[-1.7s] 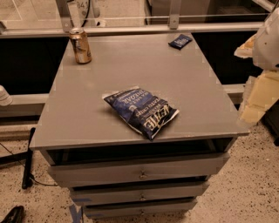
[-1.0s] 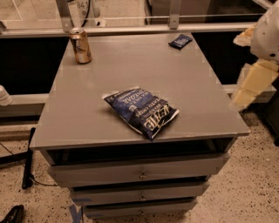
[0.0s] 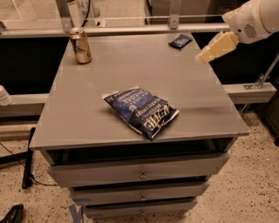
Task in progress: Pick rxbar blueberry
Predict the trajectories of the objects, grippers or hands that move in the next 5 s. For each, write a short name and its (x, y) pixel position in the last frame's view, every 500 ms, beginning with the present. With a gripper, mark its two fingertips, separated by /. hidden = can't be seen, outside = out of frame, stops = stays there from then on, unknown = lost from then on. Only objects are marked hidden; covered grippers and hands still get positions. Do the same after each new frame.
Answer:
robot gripper: (197, 60)/(223, 17) (195, 58)/(222, 15) (183, 58)/(214, 22) (166, 54)/(200, 30) (158, 49)/(191, 31) (157, 48)/(188, 33) (162, 51)/(192, 34) (166, 52)/(196, 35) (167, 50)/(195, 35) (168, 47)/(189, 36) (173, 44)/(180, 39)

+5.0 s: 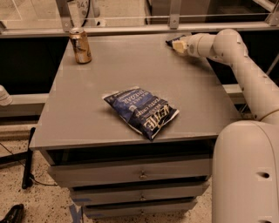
small blue snack bar: (178, 42) (178, 42) (179, 41) (180, 40) (173, 49) (167, 58) stops
robot gripper: (173, 44)/(180, 39) (174, 44)/(180, 40) (177, 39)/(180, 34) (178, 29)/(180, 25) (173, 20)/(175, 16) (167, 15)/(169, 10) (163, 12)/(165, 7) (163, 25)/(166, 20) (159, 43)/(172, 28) (155, 59)/(180, 33) (153, 66)/(179, 39)

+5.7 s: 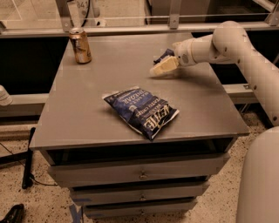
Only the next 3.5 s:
small blue snack bar: (167, 59) (167, 59) (166, 61) (165, 62) (165, 62) (166, 50) (166, 40) (166, 34)
robot gripper: (151, 72)/(173, 45) (151, 73)/(171, 48) (152, 70)/(167, 51) (154, 67)/(163, 53) (154, 67)/(163, 54) (162, 47)/(166, 39) (164, 34)/(167, 28) (164, 27)/(166, 22)

